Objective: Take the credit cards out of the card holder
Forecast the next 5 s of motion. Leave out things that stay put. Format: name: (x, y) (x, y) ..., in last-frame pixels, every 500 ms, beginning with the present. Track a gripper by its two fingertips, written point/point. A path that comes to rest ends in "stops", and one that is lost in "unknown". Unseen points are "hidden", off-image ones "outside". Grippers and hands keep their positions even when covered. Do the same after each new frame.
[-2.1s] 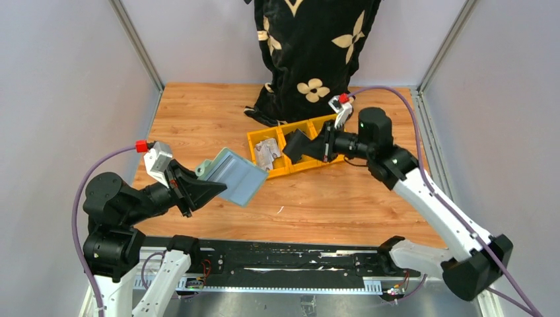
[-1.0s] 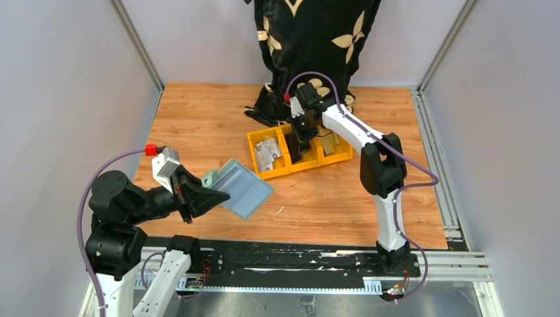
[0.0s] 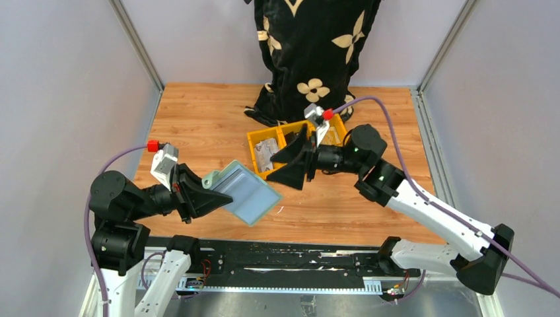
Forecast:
green card holder with blue sleeves: (246, 193) (246, 195) (246, 198) (246, 197) (246, 196) (247, 199) (246, 203) (242, 205) (238, 208) (237, 210) (238, 213)
robot's right gripper: (267, 175)/(269, 159) (255, 190)/(254, 175) (258, 184)/(260, 167) (238, 190)/(240, 180) (240, 188)/(240, 187) (245, 190)/(245, 189) (245, 200)/(244, 198) (239, 208)/(239, 207) (246, 218)/(245, 197) (241, 210)/(244, 191) (242, 208)/(242, 208)

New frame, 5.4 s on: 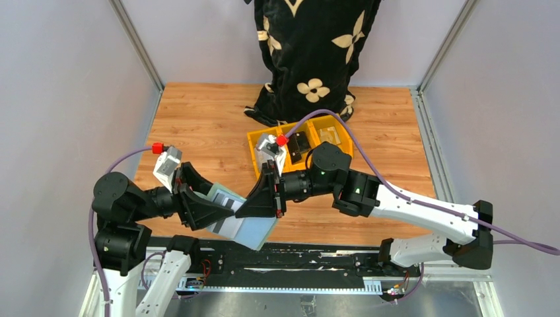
green card holder with blue sleeves: (239, 216) (241, 220) (241, 208) (239, 196) (236, 192) (234, 200) (238, 201) stops
silver card with black stripe: (227, 215) (227, 219) (231, 208) (232, 198) (232, 195) (231, 203) (235, 205) (234, 205) (238, 203) (245, 205) (247, 204)
robot's left gripper: (233, 195)/(234, 210) (233, 215)/(232, 221) (234, 207)/(234, 208) (233, 189)/(234, 190) (234, 192)/(234, 193) (234, 198)/(234, 205) (235, 204)/(234, 207) (235, 204)/(234, 206) (234, 202)/(233, 207) (233, 203)/(233, 204) (233, 200)/(233, 201)
robot's right gripper: (235, 213)/(235, 213) (235, 218)/(235, 217) (247, 208)/(248, 194) (247, 203)/(249, 191) (239, 211)/(242, 200) (236, 208)/(236, 208) (242, 215)/(242, 214) (244, 215)/(244, 212) (247, 208)/(247, 208) (252, 211)/(252, 211) (246, 211)/(246, 206)

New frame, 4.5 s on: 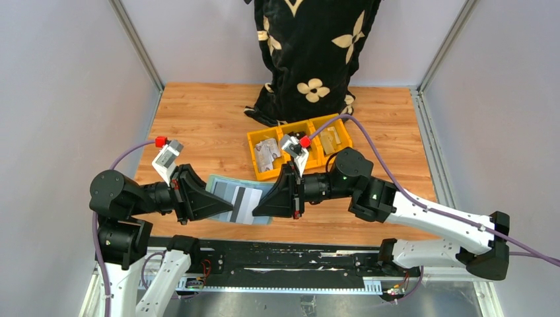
green card holder with blue sleeves: (240, 201) (240, 199) (241, 197) (241, 192) (239, 190) (240, 197) (241, 200) (241, 205) (241, 210) (240, 213) (245, 213)
silver card with black stripe: (245, 205) (247, 203) (252, 202) (273, 187) (285, 160) (274, 144) (266, 150) (264, 159) stops
robot's left gripper: (233, 203)/(233, 204) (233, 200)/(233, 201) (233, 199)/(233, 200) (230, 191)/(230, 192) (230, 193)/(230, 194) (230, 199)/(230, 200) (230, 203)/(230, 204) (230, 207)/(230, 208) (231, 211)/(231, 212) (231, 213)/(231, 214) (230, 207)/(231, 218)
robot's right gripper: (252, 211)/(252, 211) (246, 210)/(246, 206) (257, 208)/(257, 208) (283, 183)/(283, 183) (290, 166)/(290, 166) (274, 146)/(274, 146) (267, 151)/(269, 151) (262, 131)/(274, 127) (252, 206)/(247, 188) (238, 217)/(237, 200) (237, 199)/(238, 197)

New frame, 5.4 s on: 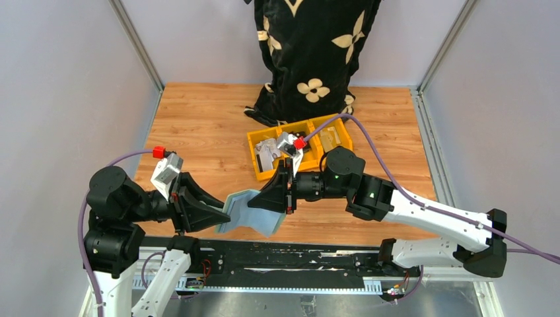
green card holder with blue sleeves: (250, 213) (247, 214) (244, 208) (244, 209) (245, 210) (247, 214) (249, 220) (245, 221) (246, 209) (245, 197) (243, 198)
black card: hidden hidden (236, 211) (237, 211) (237, 211) (237, 215) (236, 220) (231, 221) (231, 210) (231, 200) (232, 201)
robot's left gripper: (231, 211)/(230, 216) (230, 212)/(230, 213) (230, 208)/(230, 209) (229, 209)/(229, 209) (229, 208)/(229, 209) (229, 214)/(229, 215) (231, 211)/(230, 223) (231, 219)/(231, 222) (232, 213)/(232, 214) (230, 197)/(231, 198) (233, 203)/(233, 204)
robot's right gripper: (248, 202)/(248, 201) (251, 217)/(250, 207) (243, 213)/(244, 192) (238, 210)/(245, 187) (257, 209)/(262, 183) (251, 216)/(253, 185) (242, 221)/(242, 221) (234, 223)/(234, 223) (266, 199)/(269, 178) (239, 215)/(243, 200) (242, 211)/(244, 200)

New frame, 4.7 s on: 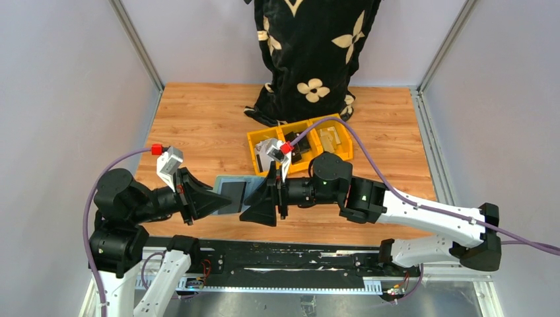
green card holder with blue sleeves: (243, 194) (242, 199) (238, 200) (238, 205) (239, 206) (240, 207) (242, 204) (245, 202) (240, 191) (242, 198) (241, 218)
black card: (231, 197) (232, 202) (230, 201) (230, 209) (233, 211) (236, 211) (238, 209) (249, 207) (287, 170) (306, 140) (299, 143)
robot's left gripper: (231, 198)/(231, 198) (233, 204)/(233, 204) (234, 205)/(234, 214) (233, 213)/(233, 215) (233, 213)/(233, 215) (233, 214)/(232, 216) (232, 212)/(232, 213) (232, 210)/(232, 211) (231, 200)/(231, 202) (229, 205)/(229, 207) (225, 223)/(225, 225)
robot's right gripper: (240, 216)/(243, 202) (240, 208)/(242, 201) (235, 209)/(235, 209) (235, 216)/(235, 215) (238, 217)/(238, 217) (242, 219)/(242, 219) (244, 221)/(243, 215) (248, 212)/(248, 212) (290, 176)/(290, 176) (309, 144)/(309, 144) (301, 144)/(301, 144)

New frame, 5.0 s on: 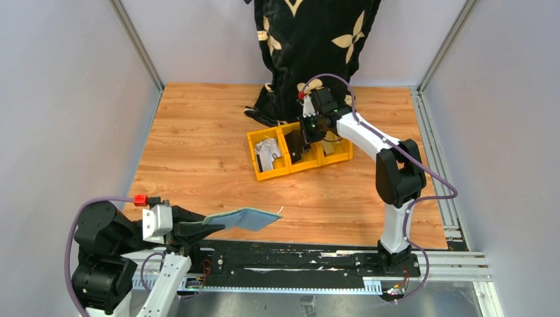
green card holder with blue sleeves: (241, 219) (237, 228) (229, 231) (224, 227) (223, 221) (228, 213) (232, 209) (234, 208) stops
robot's left gripper: (224, 223)/(225, 225) (222, 226)/(222, 229) (221, 220)/(221, 222) (221, 220)/(221, 221) (223, 219)/(224, 220) (226, 206)/(227, 207) (223, 202)/(219, 214) (210, 173)/(212, 200) (195, 168)/(217, 180) (195, 165)/(218, 170) (194, 154)/(218, 157)
robot's right gripper: (301, 144)/(301, 144) (285, 134)/(301, 128) (249, 192)/(253, 172) (231, 244)/(232, 221) (221, 225)/(227, 204) (260, 204)/(274, 181) (289, 190)/(310, 173) (319, 169)/(345, 162) (379, 166)/(407, 174) (397, 170)/(419, 182) (378, 163)/(402, 168)

